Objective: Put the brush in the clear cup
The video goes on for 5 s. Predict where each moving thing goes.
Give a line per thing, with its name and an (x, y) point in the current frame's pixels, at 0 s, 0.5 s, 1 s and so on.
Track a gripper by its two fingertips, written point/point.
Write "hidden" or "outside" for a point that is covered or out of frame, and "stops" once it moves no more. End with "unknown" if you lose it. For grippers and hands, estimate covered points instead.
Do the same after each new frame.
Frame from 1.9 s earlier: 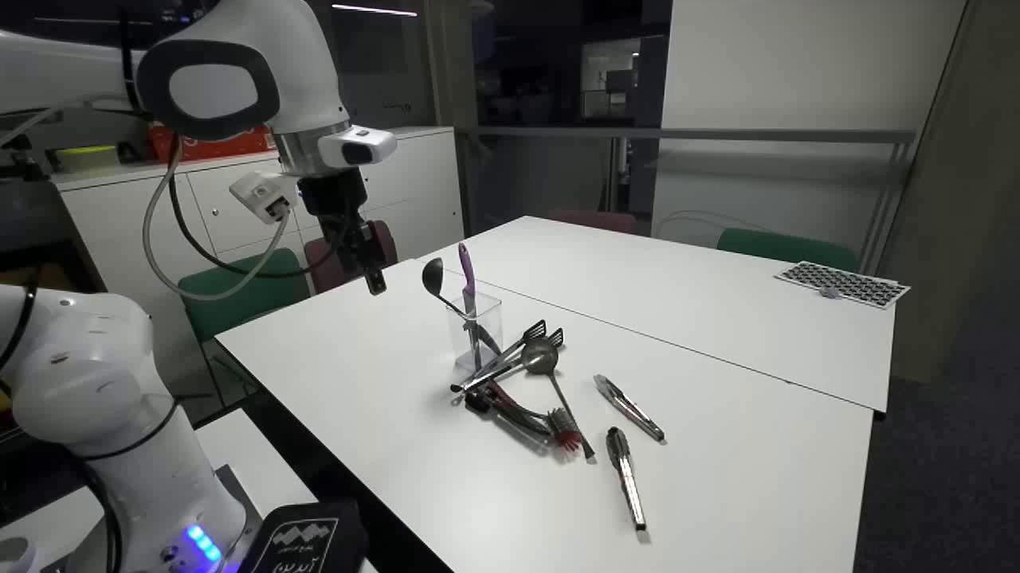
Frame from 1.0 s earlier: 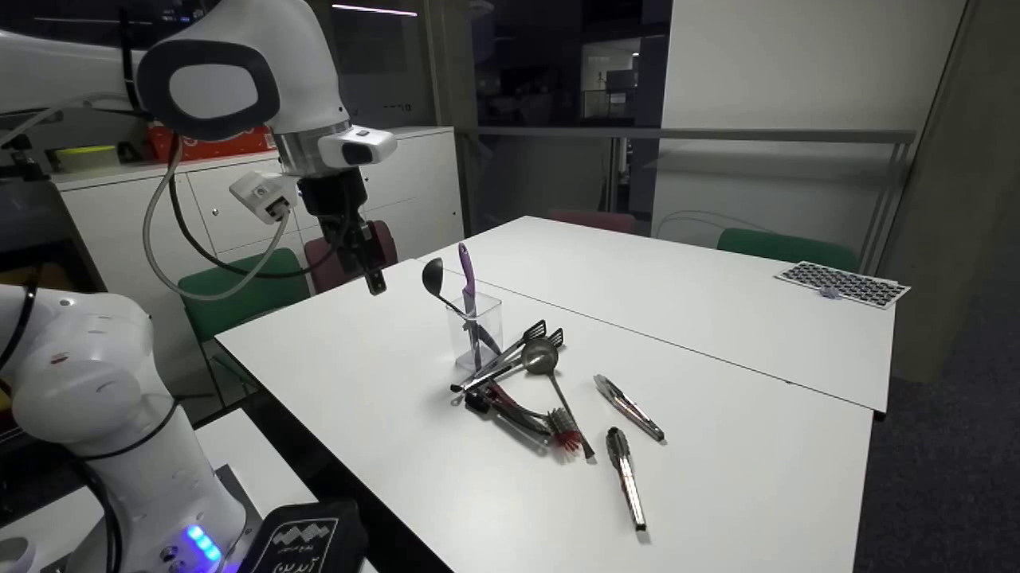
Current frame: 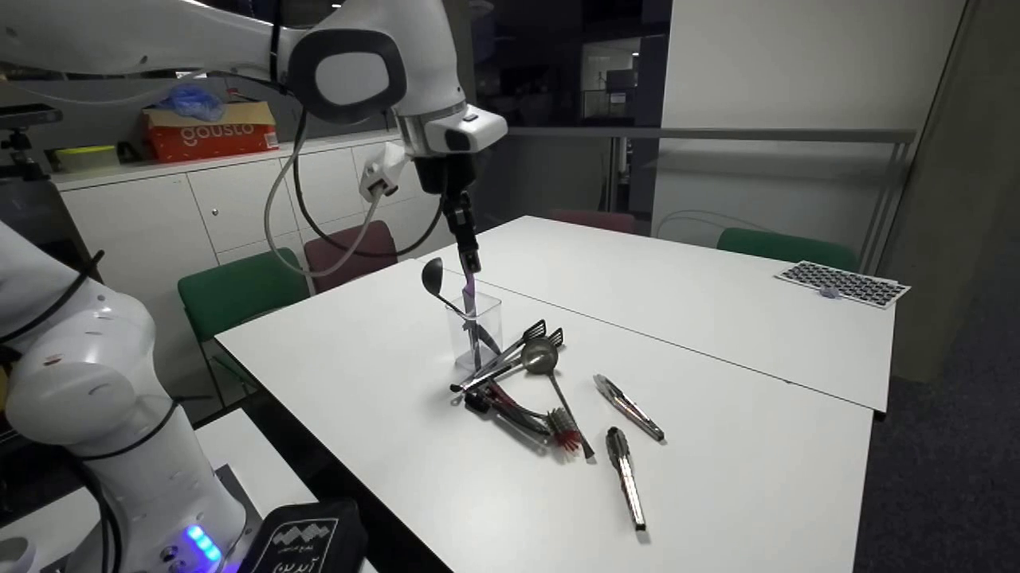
gripper: (476, 272)/(468, 246) (493, 303)/(481, 281) (493, 303)/(481, 281) (486, 310)/(488, 280) (507, 338)/(526, 311) (505, 350)/(531, 327) (505, 353)/(530, 330) (522, 373)/(544, 351) (538, 387)/(557, 366) (535, 405)/(552, 386) (534, 408)/(551, 389)

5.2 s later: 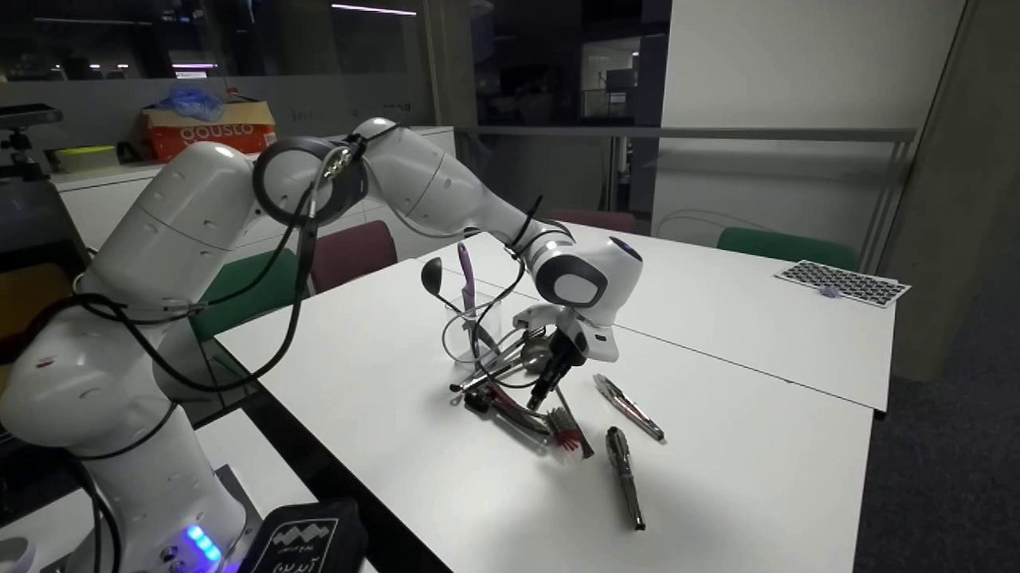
red and black dish brush: (535, 415) (535, 415) (540, 410) (544, 409) (549, 409) (560, 407) (559, 404) (521, 387) (470, 336) (427, 308) (398, 307)
gripper: (532, 411)/(548, 392) (533, 424)/(548, 405) (542, 427)/(551, 414) (549, 422)/(551, 419) (553, 422)/(555, 419) (569, 417)/(572, 415) (562, 421)/(567, 419) (527, 400)/(532, 397) (487, 352)/(493, 349) (428, 312)/(434, 309) (406, 321)/(411, 318)

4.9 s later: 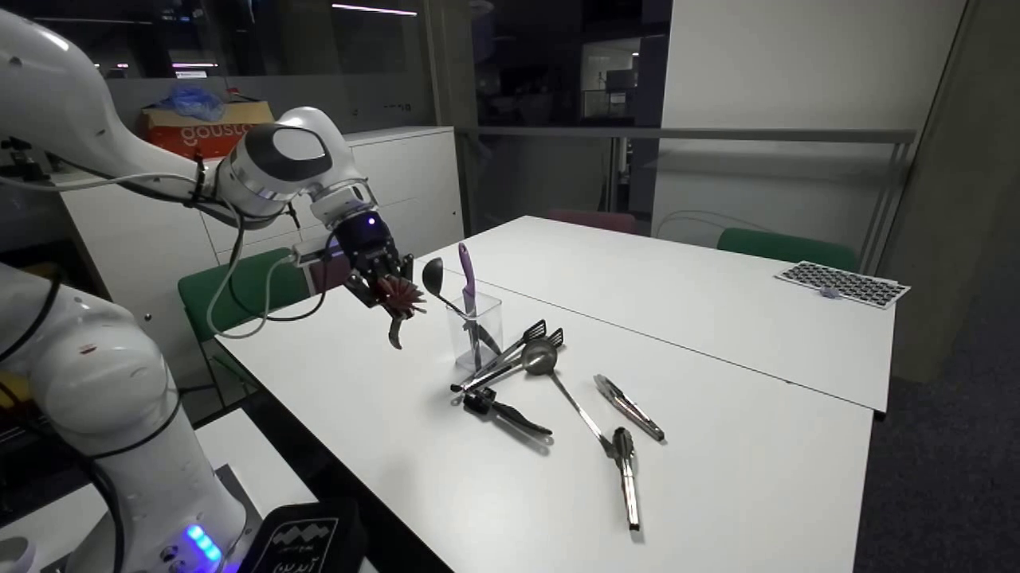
red and black dish brush: (398, 307) (397, 302) (373, 224) (397, 165) (436, 160) (466, 177) (483, 201) (491, 223) (493, 242) (502, 254) (506, 261)
gripper: (406, 320)/(412, 317) (405, 318)/(411, 315) (378, 227)/(385, 225) (406, 150)/(412, 149) (446, 144)/(451, 143) (479, 171)/(482, 171) (494, 192)/(497, 193) (500, 223)/(502, 223) (502, 240)/(504, 240) (510, 248)/(512, 249) (516, 258)/(518, 259)

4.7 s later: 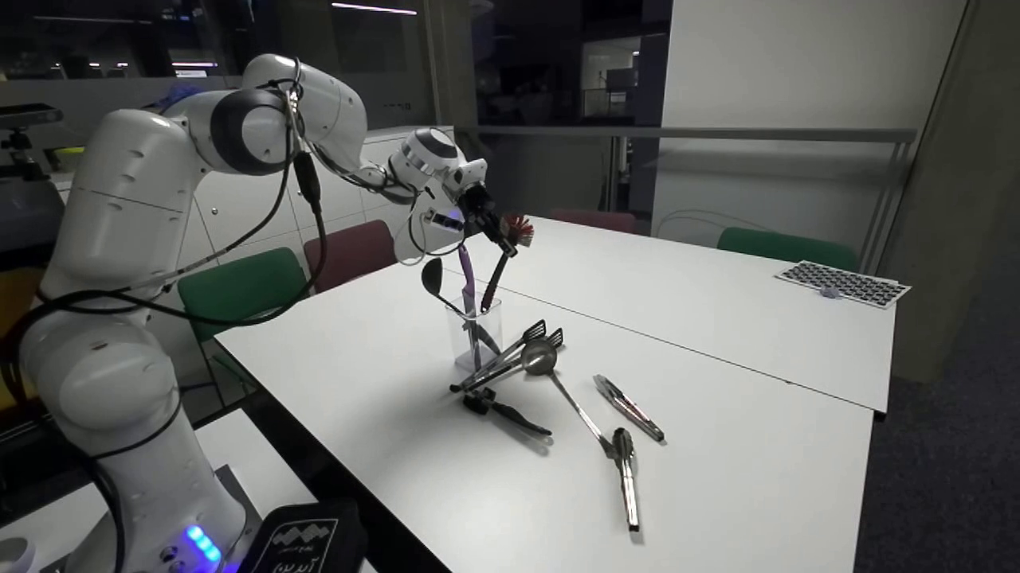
red and black dish brush: (505, 258) (507, 262) (506, 271) (505, 280) (504, 279) (496, 271) (486, 262) (487, 260) (492, 260) stops
gripper: (514, 254)/(515, 255) (516, 257)/(517, 258) (515, 261)/(517, 262) (517, 278)/(519, 278) (520, 279)/(522, 280) (505, 265)/(508, 265) (493, 255)/(496, 256) (494, 255)/(497, 256) (498, 245)/(502, 246) (505, 250)/(508, 252) (509, 255)/(512, 257)

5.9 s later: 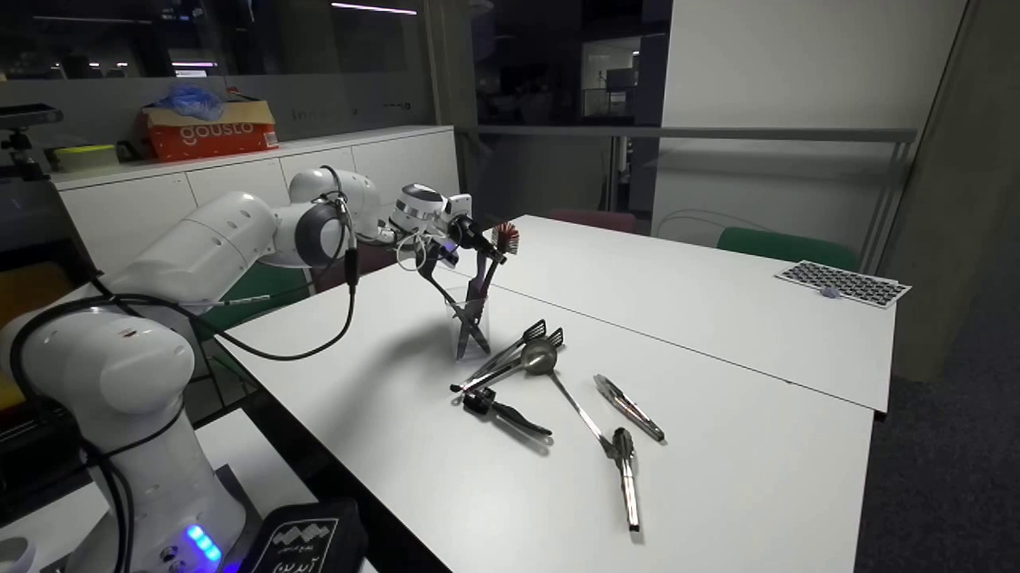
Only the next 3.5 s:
red and black dish brush: (492, 271) (495, 277) (490, 280) (482, 284) (484, 289) stops
gripper: (503, 259)/(505, 261) (505, 260)/(510, 266) (497, 253)/(509, 266) (478, 237)/(485, 246) (478, 227)/(485, 233) (480, 229)/(485, 233) (455, 225)/(459, 224) (401, 245)/(415, 242)

